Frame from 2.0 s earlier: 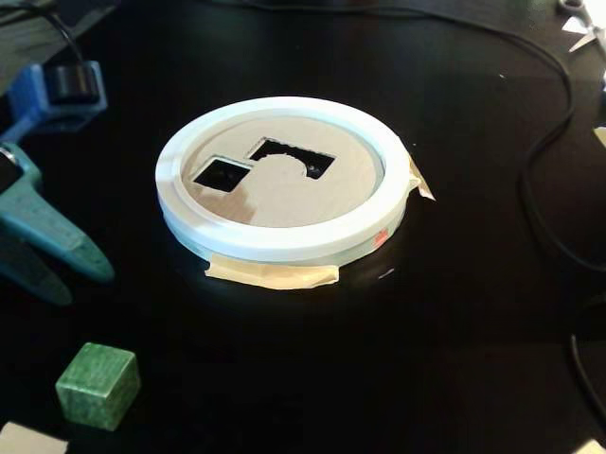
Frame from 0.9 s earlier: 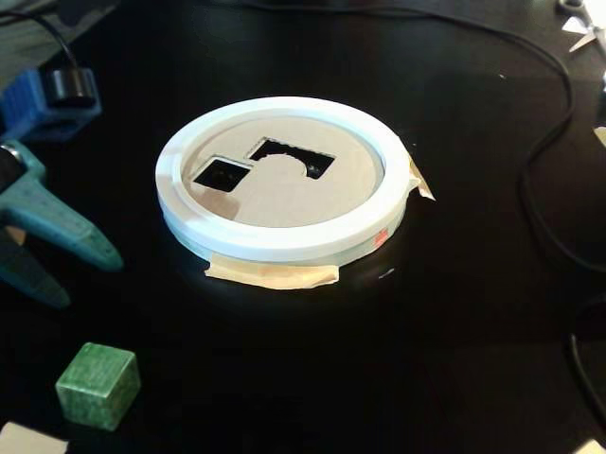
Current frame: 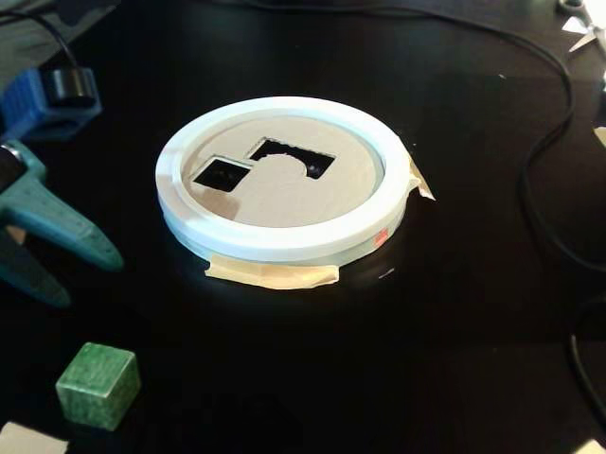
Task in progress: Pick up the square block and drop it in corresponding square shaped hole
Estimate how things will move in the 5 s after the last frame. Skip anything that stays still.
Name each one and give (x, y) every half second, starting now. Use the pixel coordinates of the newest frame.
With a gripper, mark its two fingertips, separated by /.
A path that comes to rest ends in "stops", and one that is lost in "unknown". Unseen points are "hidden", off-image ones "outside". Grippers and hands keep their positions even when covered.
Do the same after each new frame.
green cube: (98, 386) (98, 386) (98, 386) (98, 386) (98, 386) (98, 386) (98, 386) (81, 381) (72, 373) (108, 292) (155, 193)
gripper: (91, 316)/(136, 288) (78, 295)/(122, 268) (62, 258)/(110, 238) (18, 246)/(85, 260) (33, 298)/(97, 329) (61, 344)/(130, 377) (69, 363)/(138, 398) (64, 370)/(102, 392) (61, 369)/(90, 386) (62, 319)/(91, 330) (125, 149)/(154, 151)

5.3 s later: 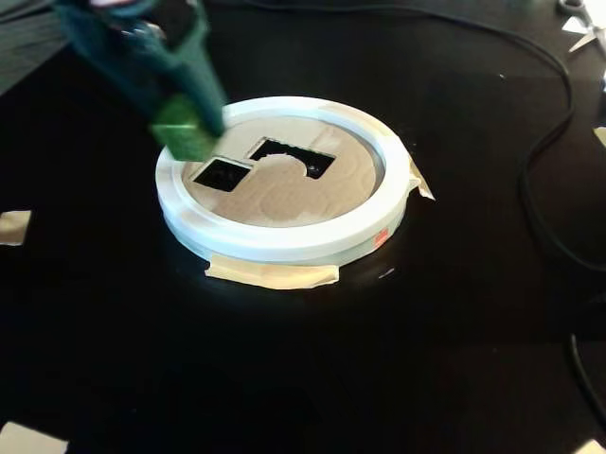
green cube: (187, 128) (211, 141) (217, 153) (221, 167) stops
gripper: (188, 137)/(217, 137) (201, 146)/(229, 146) (210, 158)/(241, 159) (187, 137)/(270, 136) (202, 128)/(287, 125) (221, 173)/(305, 174) (225, 190)/(307, 191) (228, 135)/(312, 125) (216, 122)/(301, 111) (217, 175)/(300, 174) (217, 187)/(300, 188)

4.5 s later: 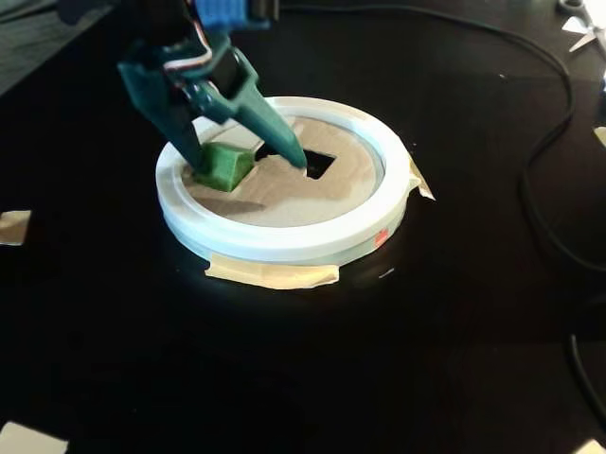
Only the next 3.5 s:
gripper: (215, 171)/(299, 171) (217, 187)/(300, 188) (223, 201)/(310, 200) (207, 184)/(298, 184) (130, 196)/(220, 196) (94, 260)/(149, 232) (65, 317)/(111, 308) (65, 317)/(111, 308)

